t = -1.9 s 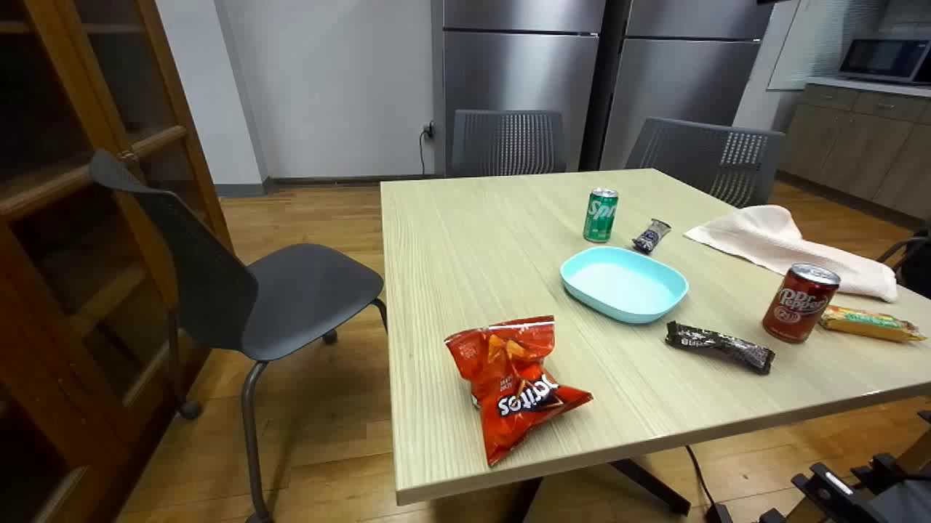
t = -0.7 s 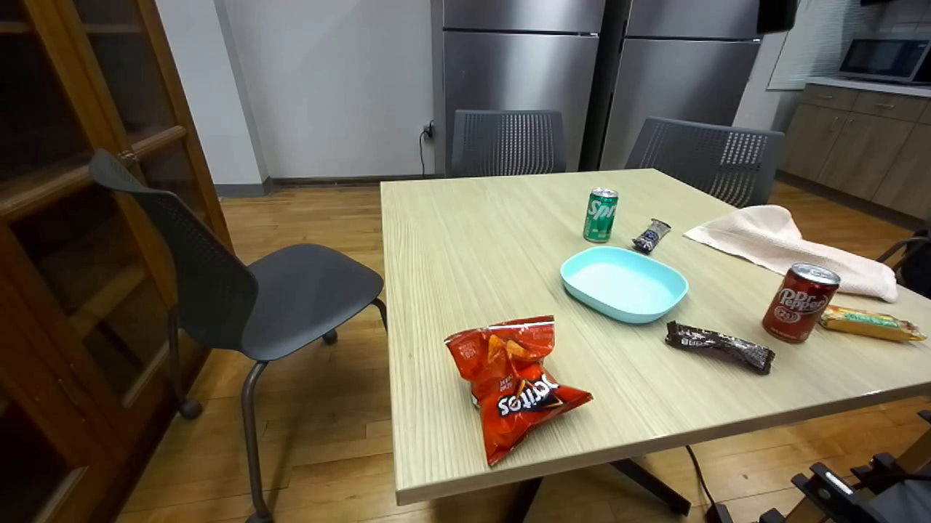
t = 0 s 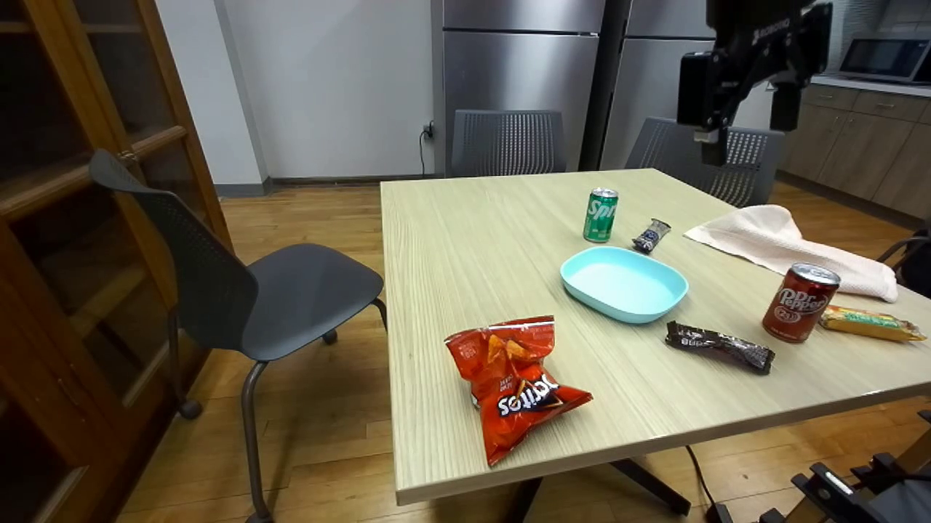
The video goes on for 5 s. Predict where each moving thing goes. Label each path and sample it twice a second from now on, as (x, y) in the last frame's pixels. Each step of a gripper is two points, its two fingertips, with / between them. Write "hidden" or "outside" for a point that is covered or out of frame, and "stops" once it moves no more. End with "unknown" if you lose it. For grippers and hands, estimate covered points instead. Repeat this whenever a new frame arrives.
dark brown wrapped protein bar: (720, 347) (720, 347) (720, 347) (720, 347) (720, 347) (720, 347) (720, 347) (720, 347) (720, 347) (721, 339) (718, 319)
gripper: (775, 128)/(716, 162) (772, 165)/(718, 199) (771, 164)/(717, 198) (761, 183)/(712, 218) (745, 236)/(707, 270) (747, 286)/(717, 320) (741, 307)/(713, 340) (740, 319)/(716, 355) (731, 328)/(713, 357) (724, 335)/(719, 342) (720, 319)/(716, 324)

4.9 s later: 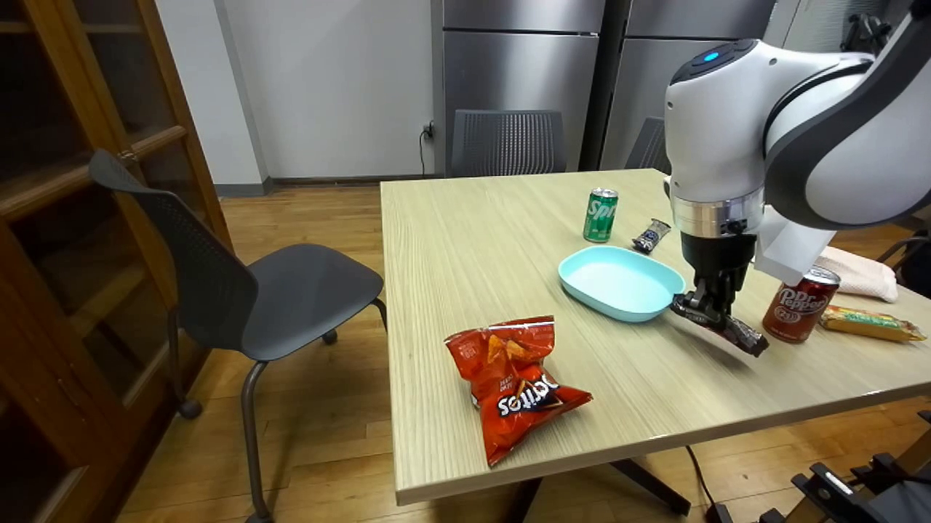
dark brown wrapped protein bar: (719, 324) (717, 290) (699, 258) (660, 235) (633, 235) (622, 254) (621, 274) (617, 287) stops
gripper: (719, 321)/(716, 326) (720, 295)/(717, 300) (708, 256)/(704, 260) (661, 230)/(657, 234) (627, 225)/(625, 229) (625, 252)/(623, 256) (624, 272)/(621, 277) (627, 271)/(618, 286) (636, 230)/(613, 260) (679, 209)/(639, 228) (717, 204)/(667, 215)

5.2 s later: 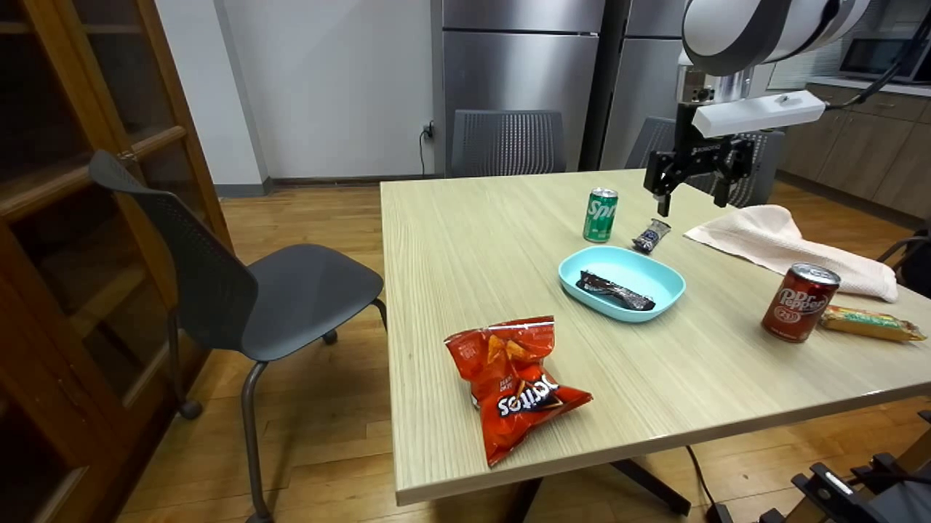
gripper: (717, 204)/(666, 215) (717, 204)/(666, 215) (712, 206)/(659, 210) (706, 200)/(654, 194) (693, 198)/(644, 189) (688, 200)/(642, 189) (684, 217)/(639, 206) (685, 229)/(642, 219) (685, 240)/(643, 230) (679, 243)/(648, 236) (666, 239)/(658, 237)

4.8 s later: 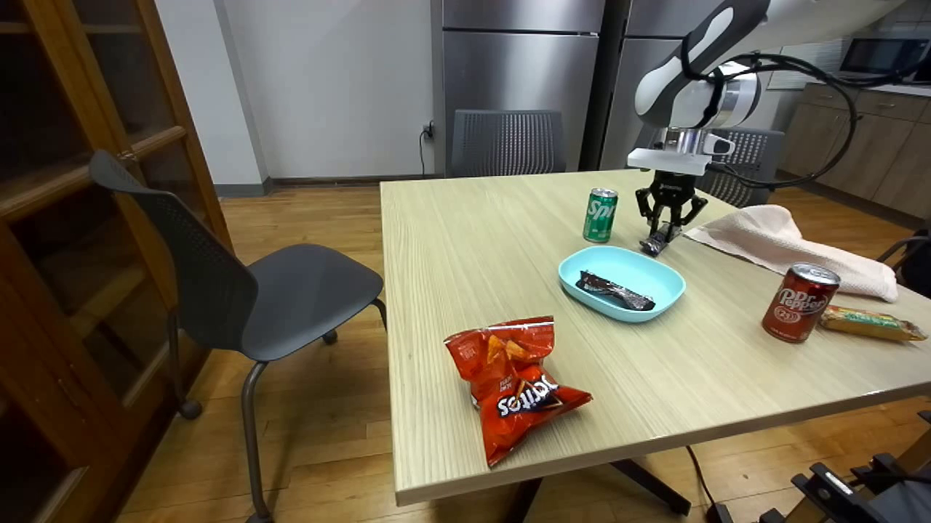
navy and silver snack bar: (660, 238) (662, 234) (665, 229) (669, 225) (666, 227) (653, 236) (638, 247) (631, 259) (626, 274) (620, 286) (620, 286)
gripper: (671, 242)/(654, 238) (667, 237)/(658, 235) (672, 225)/(663, 223) (677, 219)/(667, 219) (670, 228)/(659, 228) (655, 237)/(646, 239) (642, 248)/(635, 253) (631, 260)/(625, 266) (629, 269)/(624, 275) (631, 259)/(616, 275) (642, 224)/(611, 251)

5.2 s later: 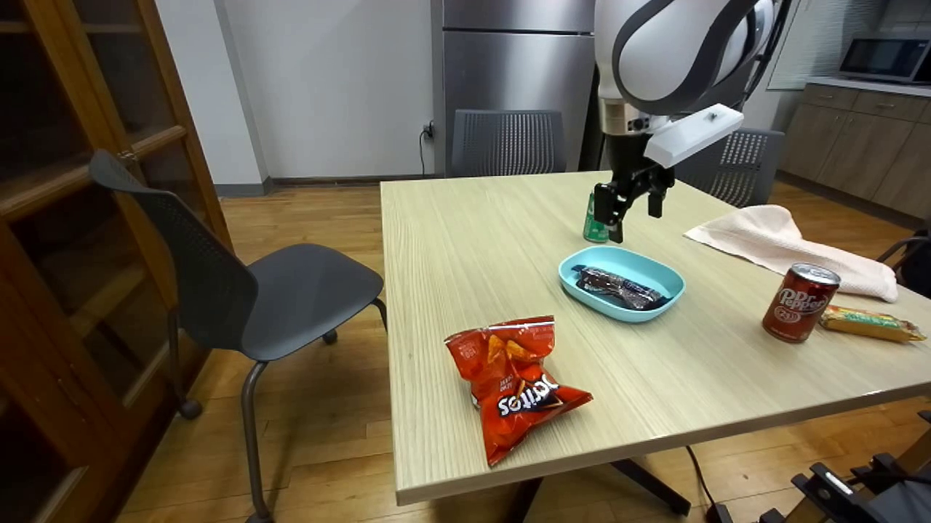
gripper: (651, 216)/(618, 241) (686, 204)/(647, 223) (688, 205)/(649, 224) (709, 206)/(673, 225) (773, 195)/(753, 215) (829, 199)/(829, 221) (846, 211)/(857, 237) (841, 242)/(853, 270) (840, 250)/(852, 277) (845, 255)/(859, 283) (859, 270)/(878, 301)

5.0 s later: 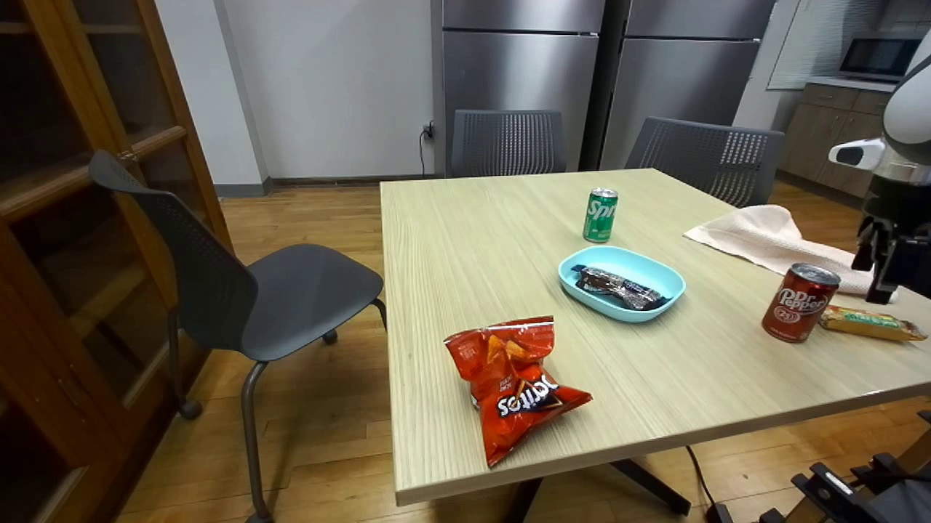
yellow and green granola bar: (871, 324) (871, 324) (871, 324) (877, 322) (891, 306) (898, 277) (877, 243) (831, 223) (770, 218) (710, 212) (668, 231)
gripper: (859, 270)/(878, 301) (859, 294)/(883, 328) (855, 308)/(877, 338) (858, 321)/(870, 337) (887, 305)/(899, 321) (891, 275)/(902, 291) (874, 241)/(884, 257) (823, 213)/(831, 228) (757, 197)/(760, 210) (707, 210)/(705, 222) (667, 233)/(662, 243)

